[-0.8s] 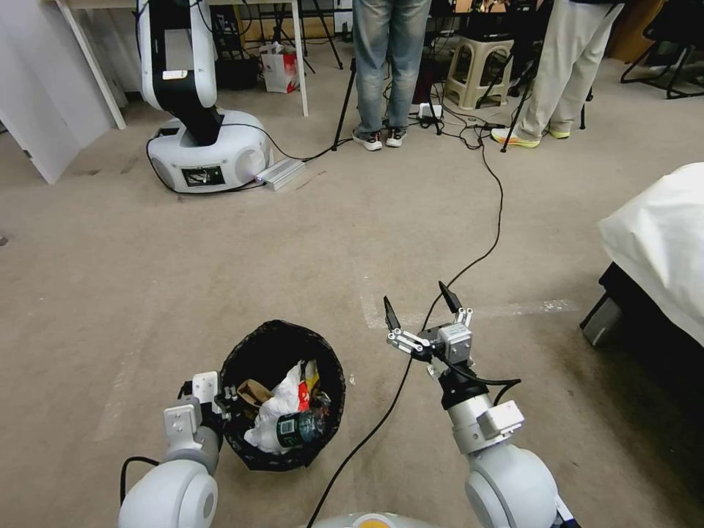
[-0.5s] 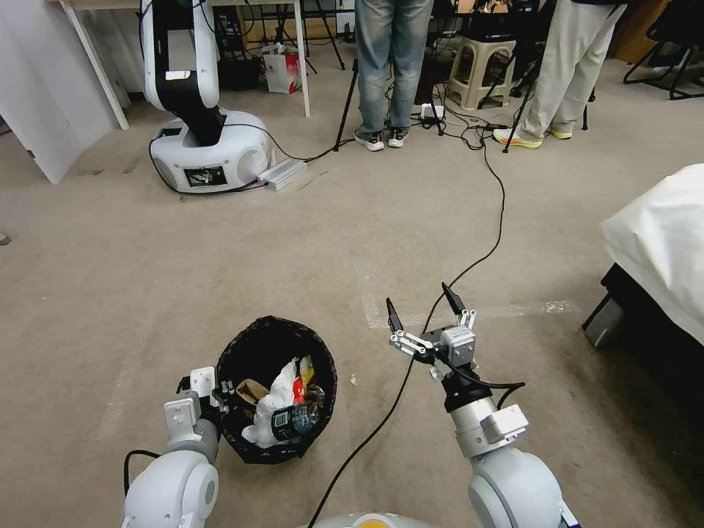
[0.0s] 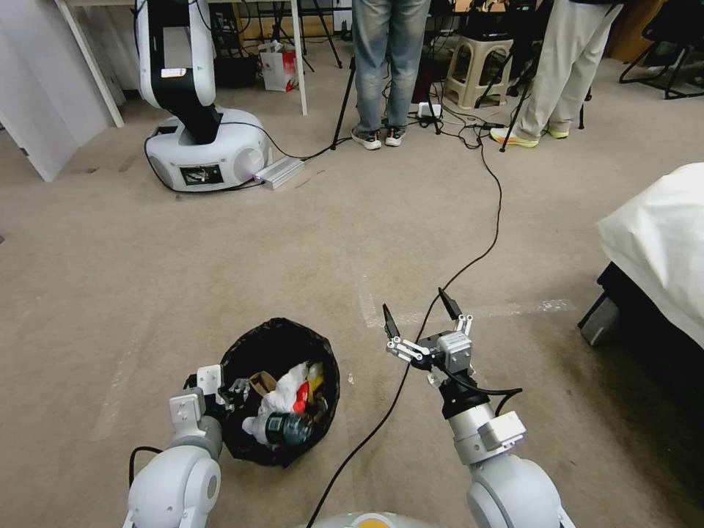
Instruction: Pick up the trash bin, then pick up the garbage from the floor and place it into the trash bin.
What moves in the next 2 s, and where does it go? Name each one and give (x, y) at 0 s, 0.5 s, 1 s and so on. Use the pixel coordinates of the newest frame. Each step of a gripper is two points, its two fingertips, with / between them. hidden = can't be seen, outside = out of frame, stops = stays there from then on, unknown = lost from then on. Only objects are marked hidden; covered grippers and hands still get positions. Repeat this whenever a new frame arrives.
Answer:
robot's left gripper: (223, 377)/(242, 374) (206, 363)/(253, 354) (202, 355)/(251, 346) (195, 356)/(253, 355) (198, 358)/(256, 359)
robot's right gripper: (440, 291)/(386, 307) (435, 297)/(382, 314) (433, 300)/(380, 318) (448, 306)/(393, 317) (446, 309)/(392, 320)

